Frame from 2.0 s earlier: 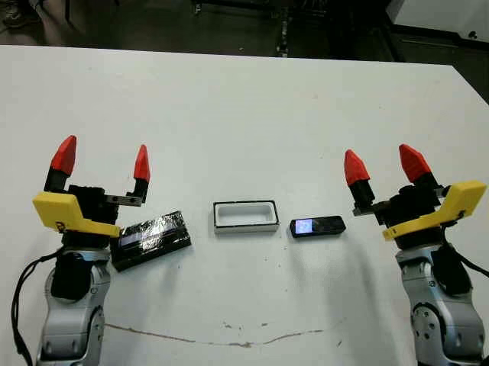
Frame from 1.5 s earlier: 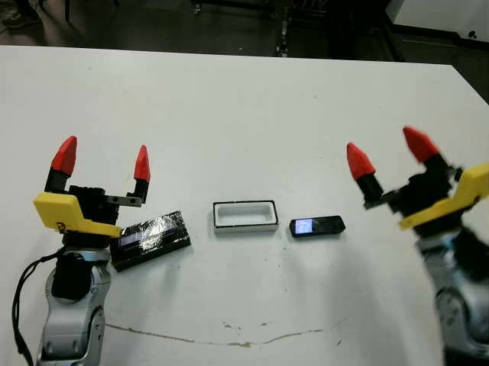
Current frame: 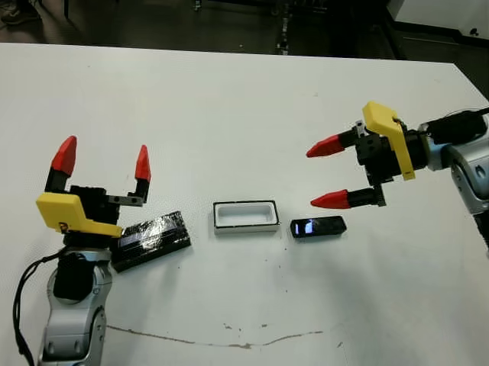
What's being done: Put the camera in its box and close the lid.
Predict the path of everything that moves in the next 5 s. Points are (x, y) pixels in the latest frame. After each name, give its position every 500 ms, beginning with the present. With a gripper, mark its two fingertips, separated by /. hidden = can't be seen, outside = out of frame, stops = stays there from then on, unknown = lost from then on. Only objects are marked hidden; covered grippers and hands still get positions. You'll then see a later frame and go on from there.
small black camera: (318, 226) (318, 226) (318, 226) (318, 226) (318, 226) (318, 226) (318, 226) (319, 224) (317, 199) (288, 183) (241, 181)
right gripper: (311, 203)/(306, 155) (311, 213)/(308, 168) (310, 226)/(306, 181) (310, 236)/(304, 189) (310, 239)/(304, 194) (308, 239)/(303, 202) (306, 239)/(302, 209) (305, 233)/(303, 212) (302, 207)/(303, 191) (273, 191)/(274, 175) (228, 190)/(227, 171)

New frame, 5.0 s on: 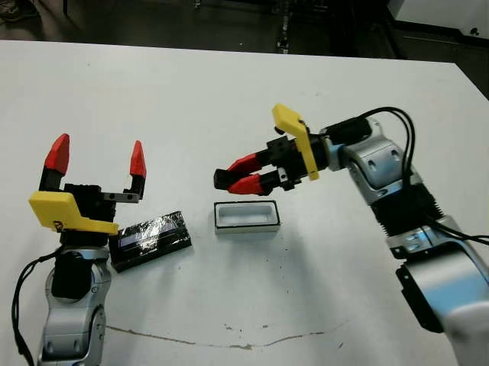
small black camera: (241, 181) (241, 194) (242, 205) (244, 208) (246, 210) (248, 212) stops
right gripper: (228, 190)/(227, 171) (228, 203)/(227, 185) (229, 215)/(227, 196) (231, 217)/(229, 199) (234, 219)/(231, 201) (235, 222)/(234, 203) (235, 223)/(234, 204) (237, 222)/(236, 204) (255, 210)/(254, 185) (268, 208)/(258, 161) (305, 163)/(325, 137)

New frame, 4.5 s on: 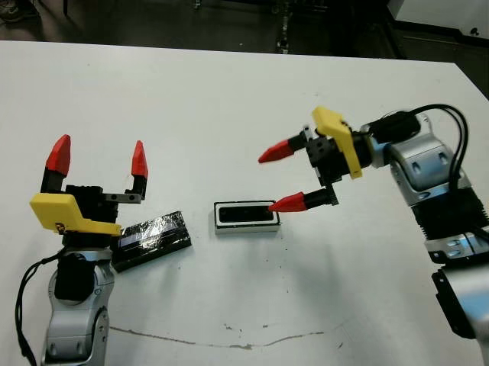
glossy black box lid: (151, 241) (151, 241) (151, 241) (151, 241) (151, 241) (151, 241) (151, 241) (151, 241) (151, 241) (151, 239) (159, 222)
left gripper: (68, 135)/(140, 140) (72, 127)/(143, 147) (104, 131)/(156, 174) (142, 152)/(174, 206) (158, 173)/(181, 226) (164, 191)/(182, 242) (159, 200)/(175, 249) (156, 207)/(170, 256) (154, 212)/(167, 258) (153, 220)/(162, 256) (160, 205)/(172, 238)
right gripper: (268, 208)/(258, 161) (305, 163)/(325, 137) (345, 162)/(366, 153) (362, 174)/(370, 171) (361, 174)/(366, 172) (360, 175)/(364, 172) (359, 174)/(364, 172) (358, 174)/(363, 172) stops

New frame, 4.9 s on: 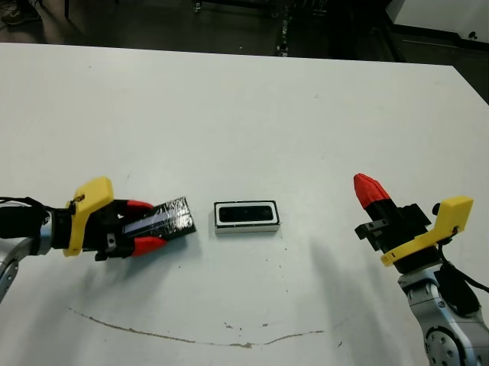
glossy black box lid: (154, 226) (176, 208) (197, 191) (209, 199) (220, 206) (226, 208) (234, 211) (238, 212) (243, 213) (250, 212) (254, 213)
left gripper: (156, 208)/(167, 242) (174, 192)/(189, 221) (193, 176)/(210, 201) (205, 184)/(221, 211) (216, 190)/(231, 219) (224, 192)/(237, 221) (234, 194)/(244, 226) (238, 195)/(249, 227) (243, 196)/(253, 228) (250, 195)/(261, 227) (253, 195)/(264, 227)

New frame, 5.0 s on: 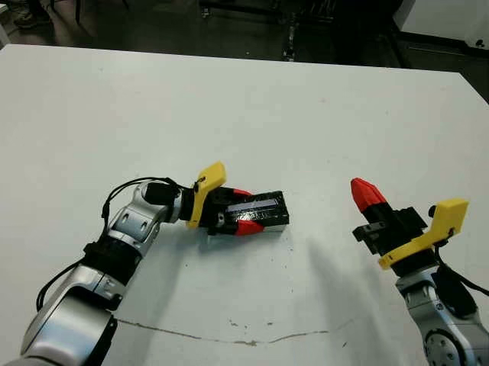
left gripper: (253, 195)/(264, 227) (254, 191)/(265, 230) (254, 187)/(265, 232) (209, 195)/(219, 241) (159, 189)/(174, 232) (182, 149)/(204, 174) (230, 143)/(248, 150) (245, 172)/(253, 176) (247, 189)/(250, 191) (243, 193)/(246, 195) (196, 161)/(200, 163)

